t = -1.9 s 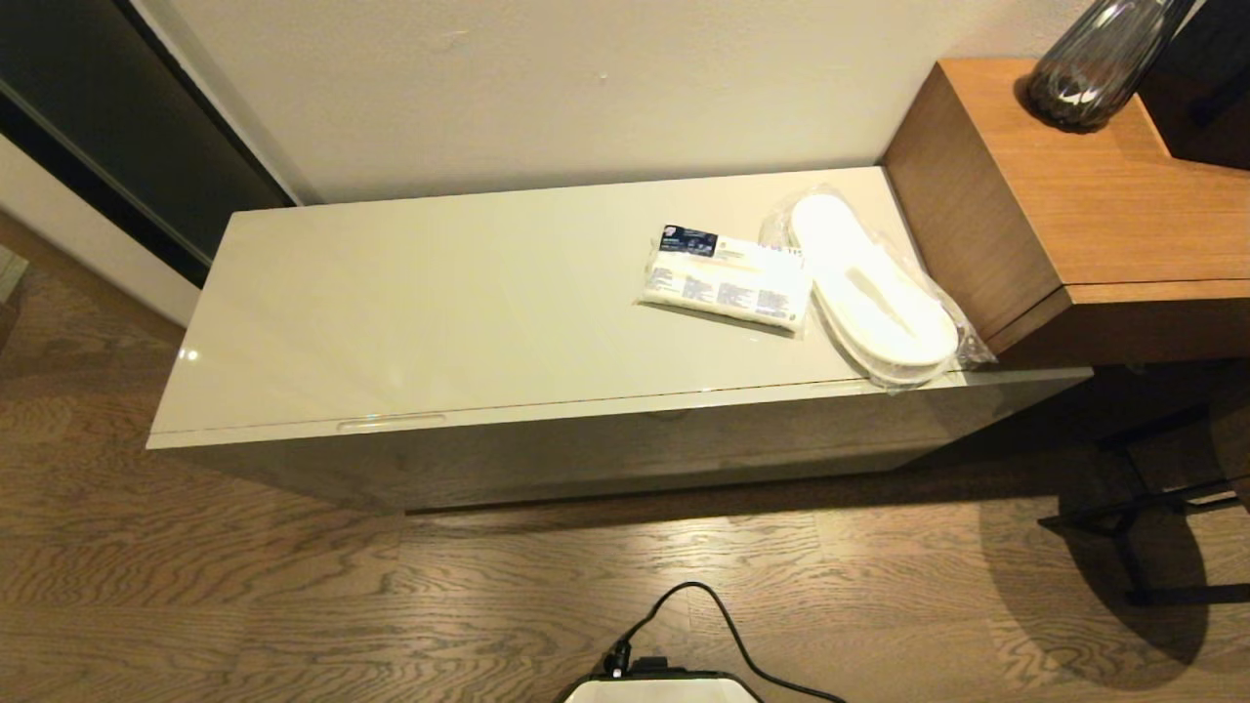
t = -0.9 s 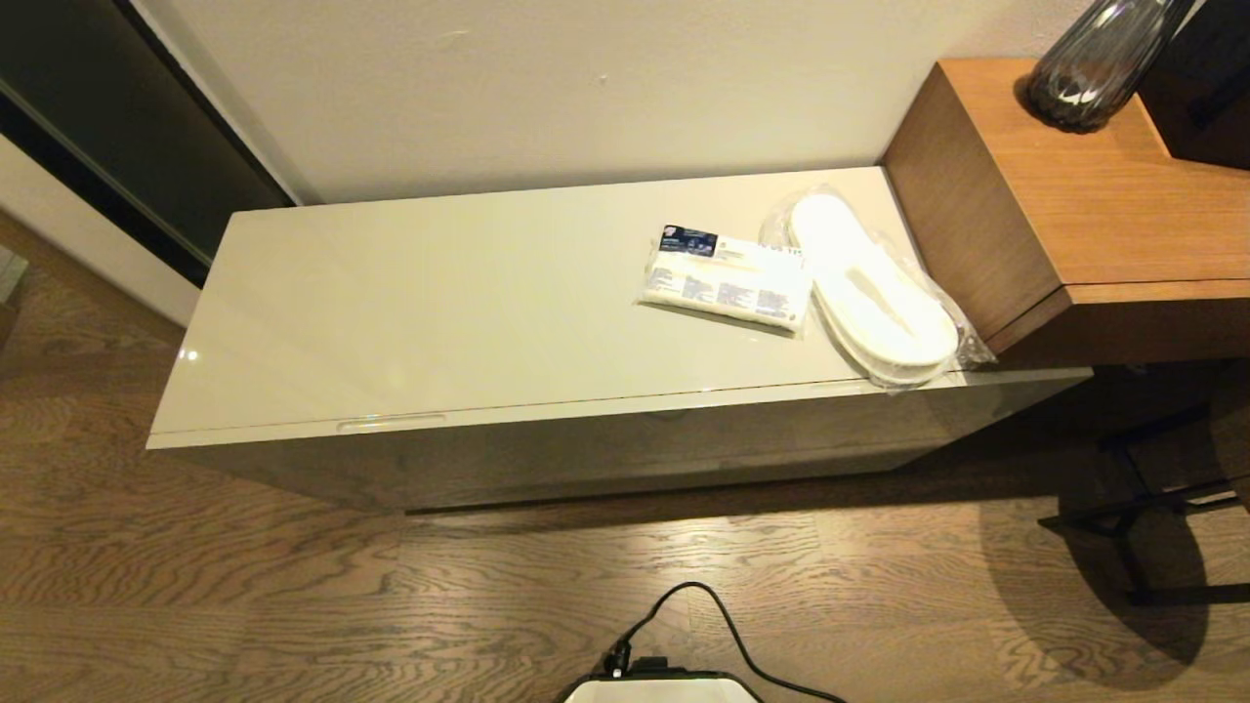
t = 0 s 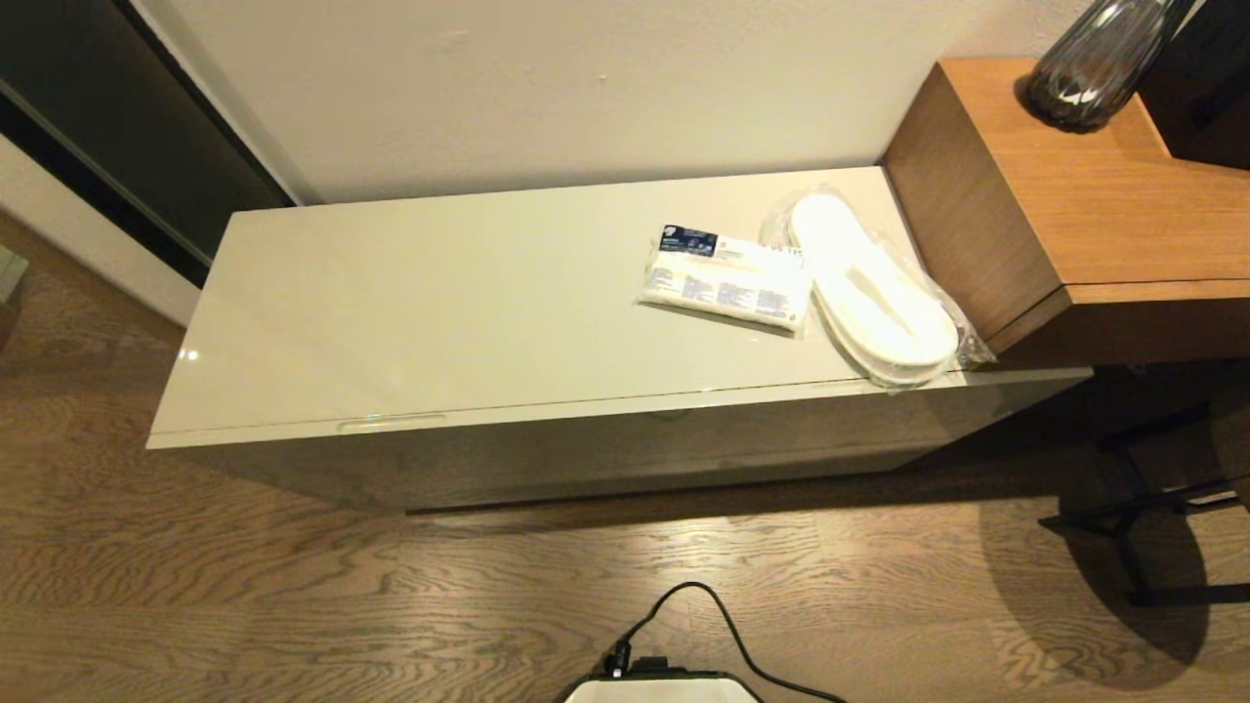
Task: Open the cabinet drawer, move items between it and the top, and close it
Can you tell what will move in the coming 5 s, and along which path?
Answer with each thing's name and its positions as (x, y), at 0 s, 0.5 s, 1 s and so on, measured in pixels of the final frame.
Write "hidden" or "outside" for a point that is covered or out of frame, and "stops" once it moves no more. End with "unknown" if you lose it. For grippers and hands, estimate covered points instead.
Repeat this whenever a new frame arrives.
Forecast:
glossy cream cabinet drawer: (625, 437) (625, 437) (625, 437) (625, 437) (625, 437) (625, 437) (626, 442) (627, 446) (634, 480) (645, 527) (654, 556)
robot's right gripper: outside outside outside (999, 426) (888, 452) (862, 385) (844, 389) (841, 424) (873, 489) (990, 615) (1095, 567)

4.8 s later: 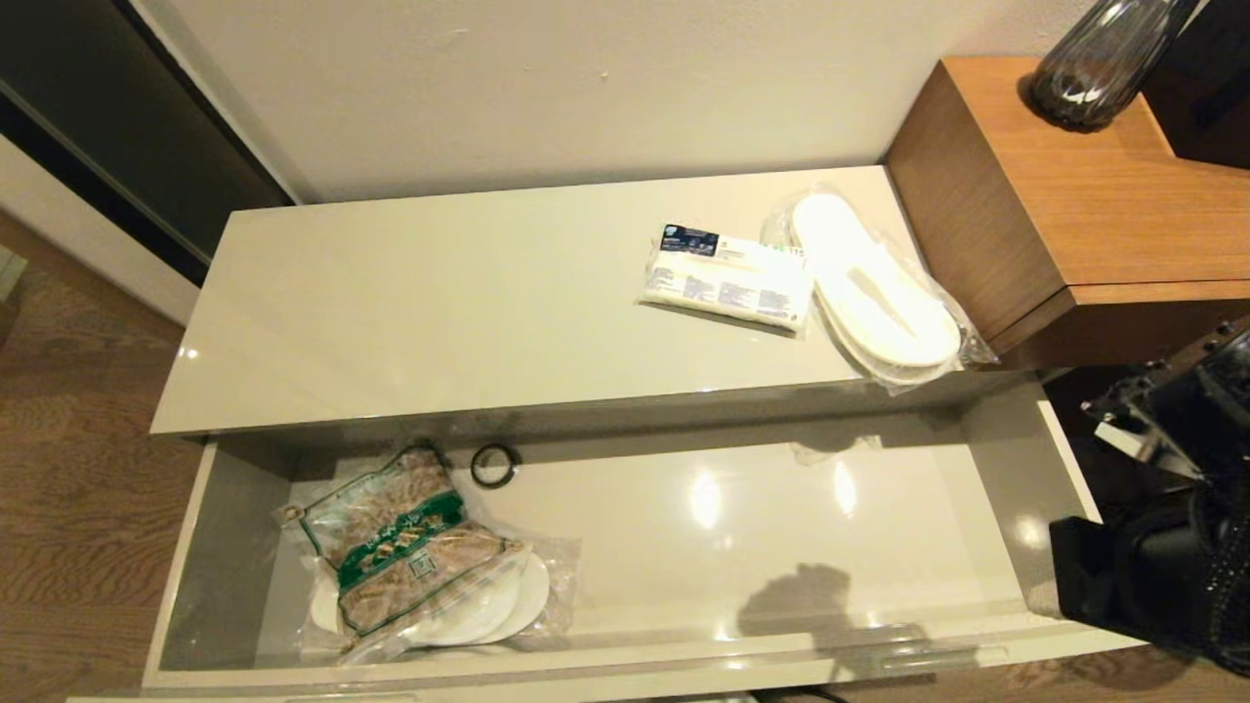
robot's right gripper: (1072, 614) (1120, 488) (1121, 331) (1032, 370) (1000, 389) (1003, 412) (960, 373) (948, 351) (947, 332) (920, 339) (908, 349)

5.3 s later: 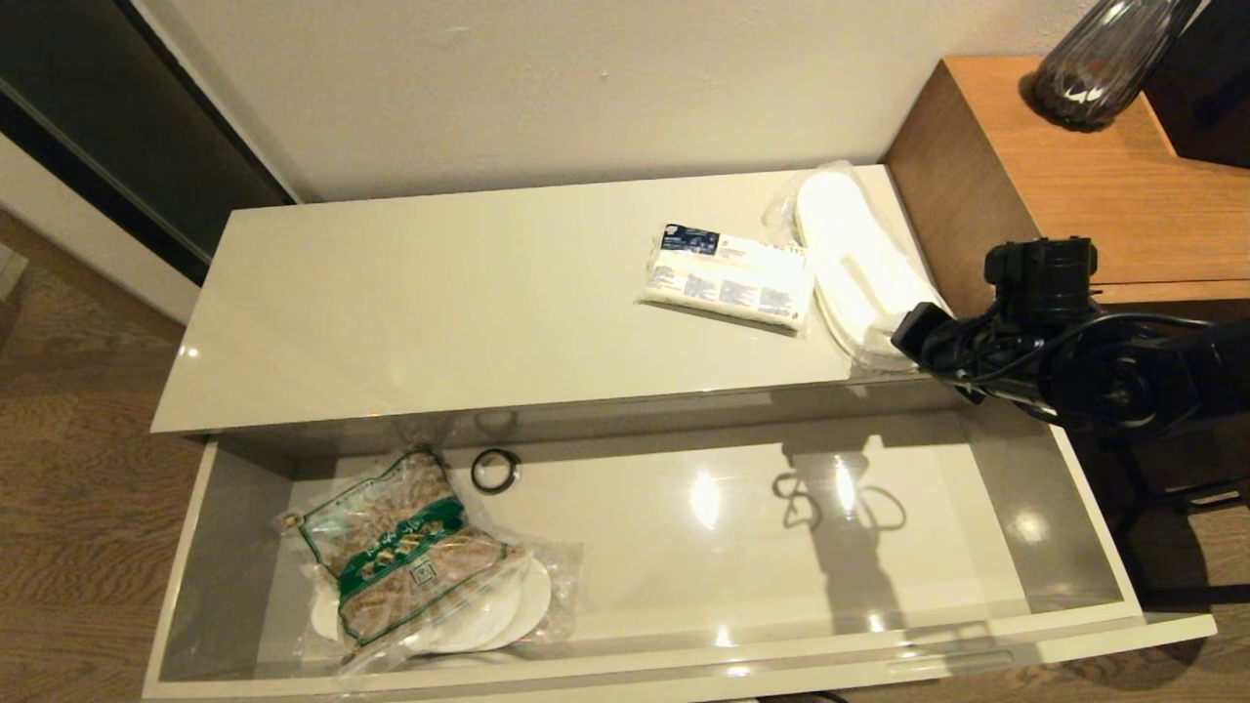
white slippers in plastic bag: (863, 271) (881, 283) (899, 294) (921, 310) (956, 383) (949, 449) (918, 493) (853, 506) (843, 515) stops
white and blue tissue pack: (727, 277) (725, 285) (724, 293) (722, 301) stops
robot's right gripper: (904, 343) (895, 339) (915, 330) (1029, 336) outside (1204, 574) (1001, 535) (948, 533) (954, 549) (981, 505) (1027, 409)

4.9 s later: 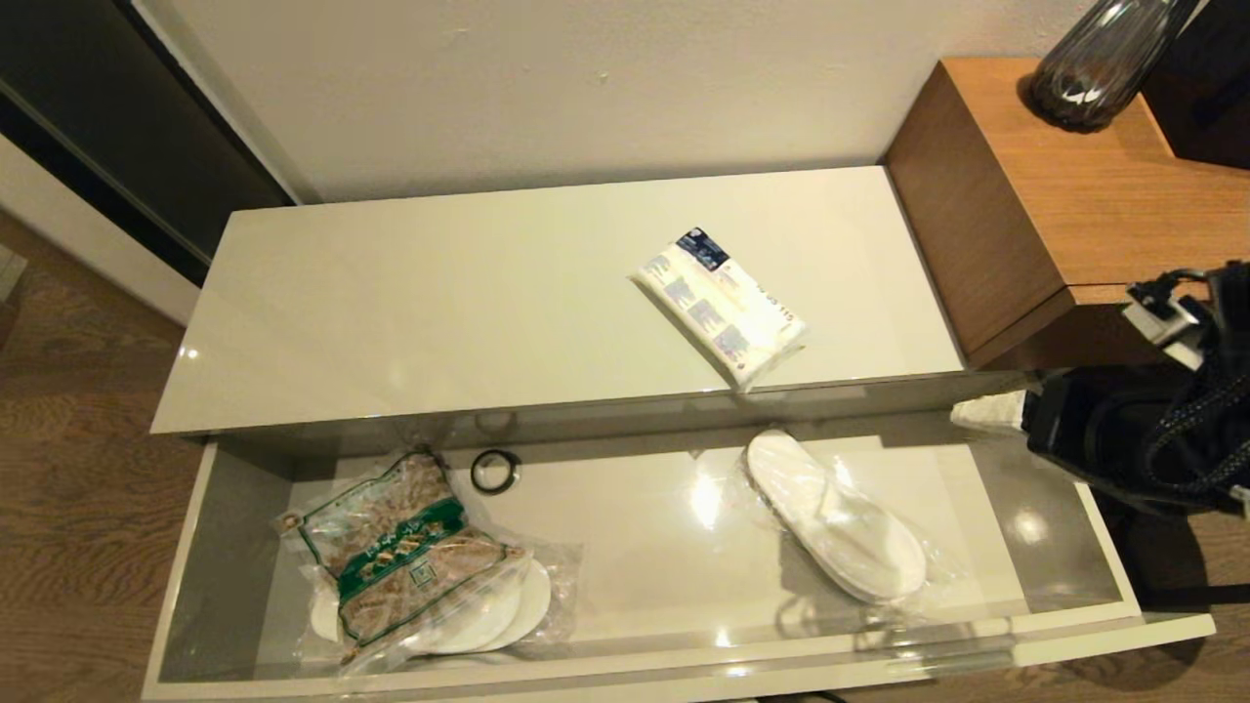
robot's right gripper: (1020, 436) (1001, 371) (899, 334) (857, 343) (824, 359) (814, 353) (796, 358) (781, 377) (764, 395) stops

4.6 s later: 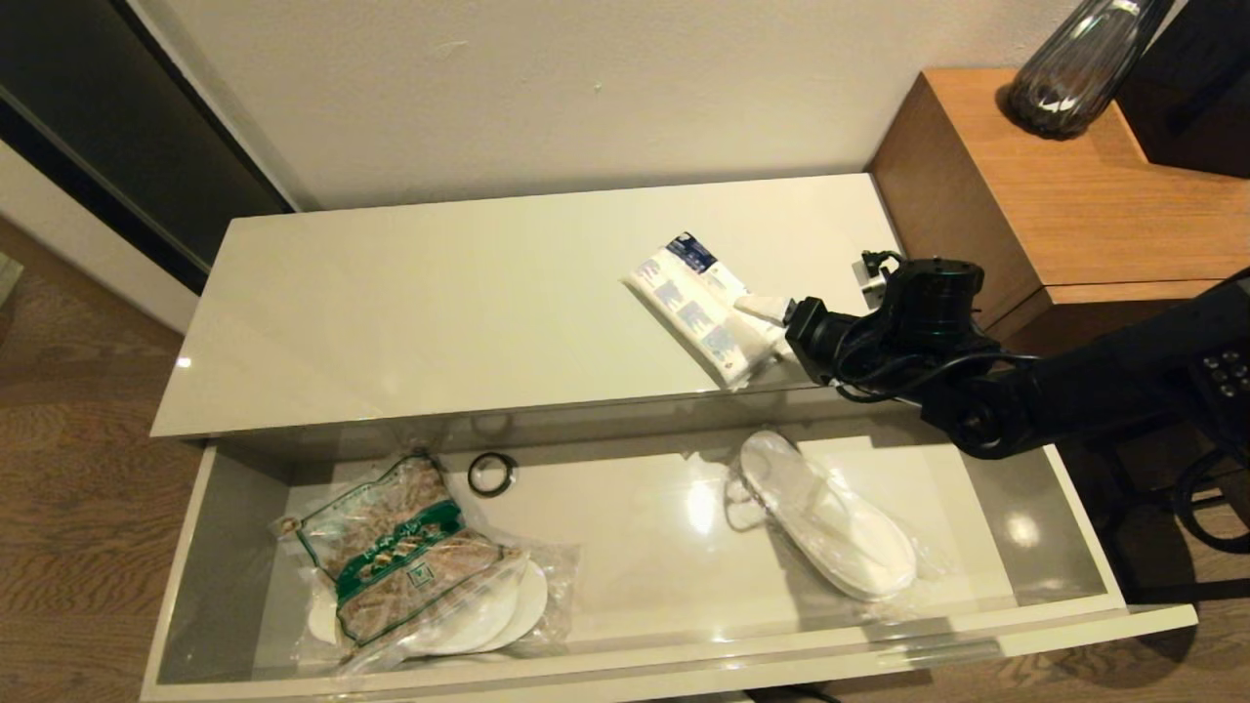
white and blue tissue pack: (707, 312) (708, 319) (710, 326) (713, 332) (746, 334) (802, 352) (797, 415) (792, 478) (782, 527) (752, 495) (748, 501)
robot's right gripper: (755, 391) (755, 395) (759, 393) (775, 410) (804, 366) (898, 366) (1017, 523) (951, 551) (857, 551) (814, 513) (810, 521)

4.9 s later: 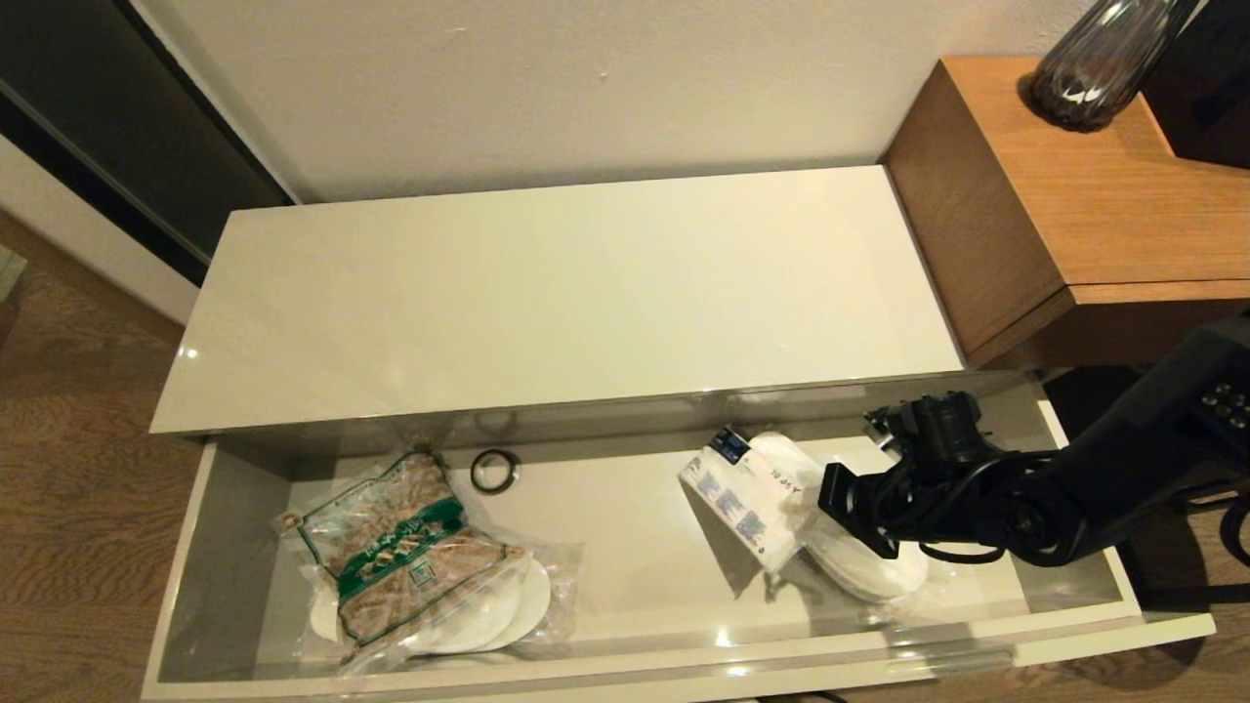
white and blue tissue pack: (750, 500) (738, 509) (728, 517) stops
robot's right gripper: (810, 522) (830, 511) (889, 522) (1004, 500) outside stops

